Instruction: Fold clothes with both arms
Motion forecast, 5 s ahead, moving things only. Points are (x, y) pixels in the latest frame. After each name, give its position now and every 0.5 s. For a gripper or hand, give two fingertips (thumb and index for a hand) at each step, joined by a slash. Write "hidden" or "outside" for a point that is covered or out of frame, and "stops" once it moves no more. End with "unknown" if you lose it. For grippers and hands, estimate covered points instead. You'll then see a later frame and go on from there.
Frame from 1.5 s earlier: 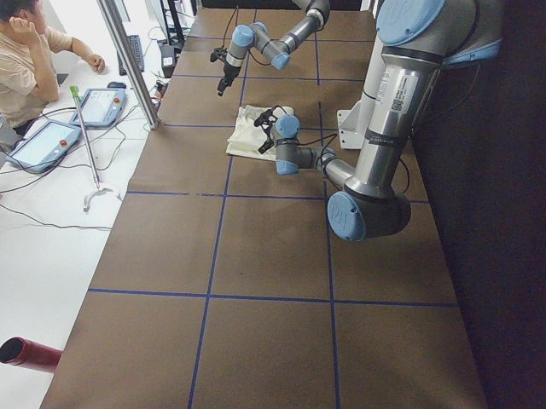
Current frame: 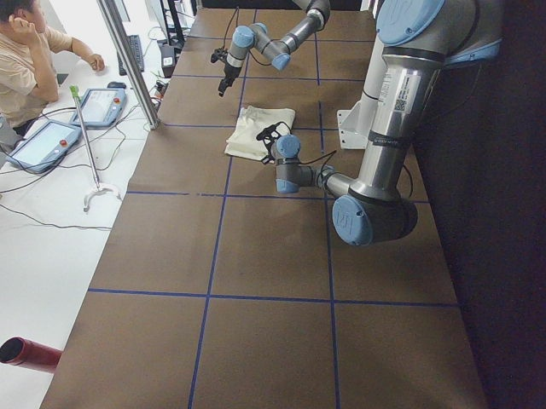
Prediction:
human hand on the left: (33, 26)/(20, 18) (31, 23)/(21, 15) (28, 21)/(23, 12) (29, 21)/(29, 13) (47, 33)/(48, 27) (64, 45)/(68, 41) (93, 65)/(100, 66) stops
robot's left gripper: (271, 156)/(271, 156) (272, 154)/(272, 154) (278, 152)/(278, 152) (280, 147)/(281, 147) (256, 148)/(268, 135) (251, 129)/(256, 110) (250, 132)/(250, 113) (248, 141)/(246, 123) (247, 150)/(245, 132) (247, 150)/(245, 131) (242, 142)/(241, 123)

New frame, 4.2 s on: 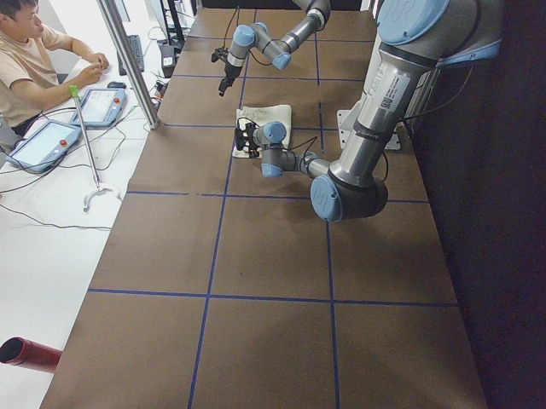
robot's left gripper: (247, 152)/(245, 134) (245, 146)/(244, 127) (241, 139)/(239, 120) (239, 144)/(236, 125) (238, 150)/(235, 132) (231, 145)/(230, 126) (221, 149)/(224, 128) (219, 151)/(223, 131) stops
robot's right gripper: (222, 96)/(230, 87) (222, 96)/(230, 87) (222, 96)/(230, 87) (222, 96)/(230, 87) (222, 96)/(230, 87) (222, 96)/(230, 87) (229, 102)/(236, 93) (246, 114)/(250, 103) (255, 121)/(256, 108) (258, 127)/(258, 113) (247, 126)/(249, 111)

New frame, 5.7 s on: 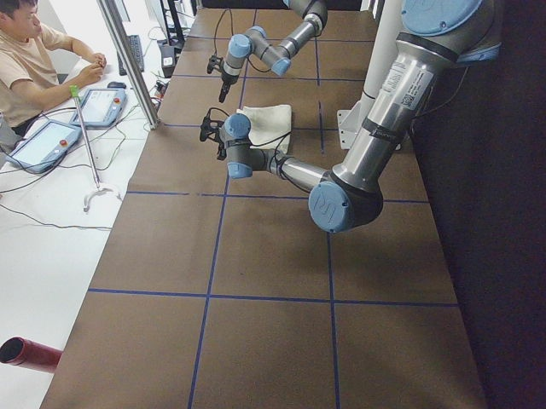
human hand on the left: (96, 66)/(103, 66) (66, 48)/(69, 45) (44, 37)/(45, 29) (38, 37)/(41, 28) (37, 38)/(42, 29) (39, 39)/(45, 31) (60, 49)/(67, 44) (82, 60)/(90, 58) (93, 66)/(101, 66) stops
robot's left gripper: (219, 154)/(224, 133) (203, 164)/(212, 146) (165, 180)/(184, 167) (152, 226)/(174, 206) (180, 273)/(196, 247) (187, 286)/(202, 257) (188, 285)/(203, 257) (190, 286)/(205, 258) (212, 295)/(225, 266) (215, 289)/(228, 260) (213, 289)/(227, 260)
robot's right gripper: (222, 103)/(227, 89) (220, 61)/(222, 49) (232, 25)/(230, 15) (254, 6)/outside (271, 1)/outside outside stops

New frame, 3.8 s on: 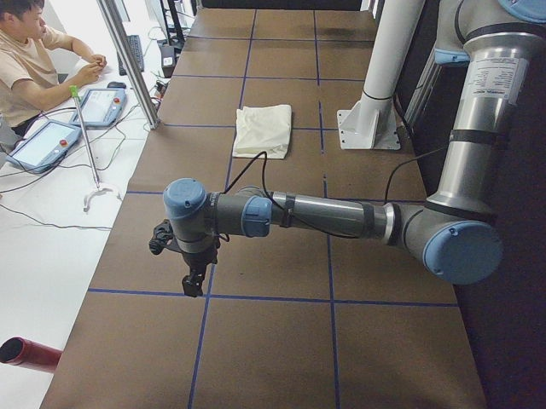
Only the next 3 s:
robot's left gripper: (200, 293)/(214, 264) (215, 290)/(228, 261) stops

